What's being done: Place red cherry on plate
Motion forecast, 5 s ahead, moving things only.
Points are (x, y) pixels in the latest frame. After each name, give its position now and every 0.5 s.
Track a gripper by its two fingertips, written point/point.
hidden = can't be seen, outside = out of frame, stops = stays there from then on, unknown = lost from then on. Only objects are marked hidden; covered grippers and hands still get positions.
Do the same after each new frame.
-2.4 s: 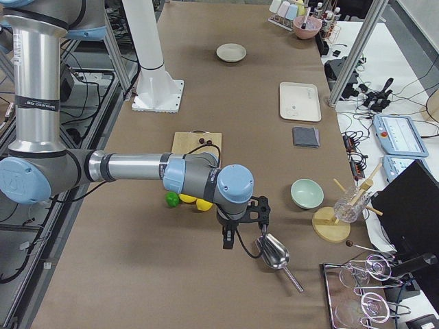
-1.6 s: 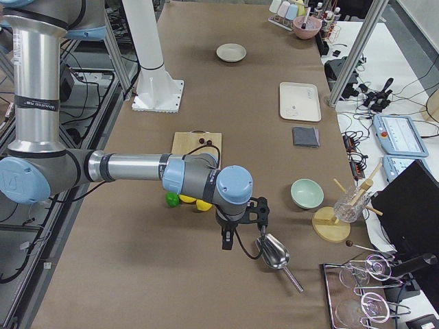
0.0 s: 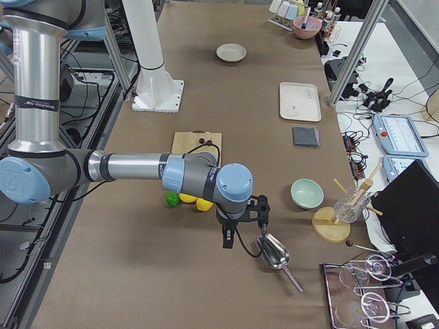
robot's left gripper: outside outside outside outside outside outside (246, 10)/(243, 13) (242, 28)/(240, 32) (235, 40)/(232, 44) (235, 45)/(232, 48) (232, 48)/(232, 48)

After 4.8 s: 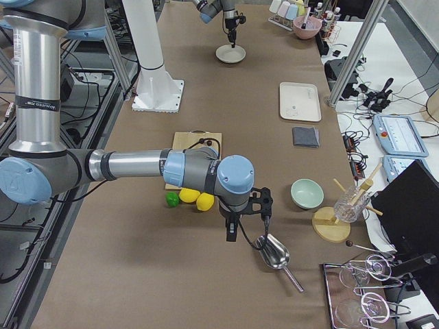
round cream plate: (230, 53) (240, 53) (249, 52) (243, 69) (231, 92) hidden hidden hidden hidden (228, 95) (228, 95)
robot's left gripper: (233, 47)/(232, 48) (233, 45)/(233, 45) (247, 41)/(247, 41) (249, 62)/(249, 63) (231, 82)/(231, 83) (229, 85)/(229, 85) (239, 73)/(240, 78) (249, 65)/(250, 70) stops
robot's right gripper: (231, 208)/(231, 235) (231, 209)/(230, 235) (231, 206)/(231, 232) (232, 201)/(233, 227) (236, 185)/(237, 210) (244, 152)/(245, 175) (242, 118)/(243, 137) (228, 116)/(227, 133) (217, 127)/(214, 142) (213, 135)/(211, 150) (210, 138)/(209, 150)

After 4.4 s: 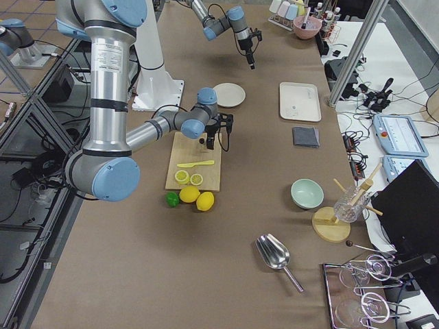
pair of dark red cherries: (205, 141) (205, 141) (205, 142) (208, 135) (215, 121) (222, 106) (226, 94) (226, 92) (224, 93) (222, 94) hidden
robot's right gripper: (214, 134)/(212, 149) (210, 137)/(208, 151) (212, 141)/(211, 149) (212, 144)/(211, 147) (218, 132)/(217, 136) (226, 107)/(226, 111) (232, 91)/(231, 94) (228, 91)/(227, 95) (226, 93)/(226, 96) (228, 87)/(227, 97) (236, 86)/(234, 99)

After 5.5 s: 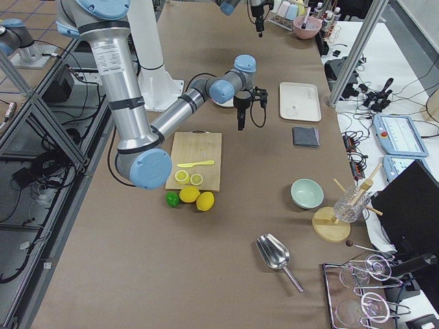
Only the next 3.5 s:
robot's left gripper: (261, 32)/(259, 38) outside/(263, 3) outside outside stops
robot's right gripper: (240, 116)/(240, 130) (241, 165)/(245, 183) (232, 215)/(236, 239) (231, 223)/(232, 248) (234, 208)/(235, 234) stops

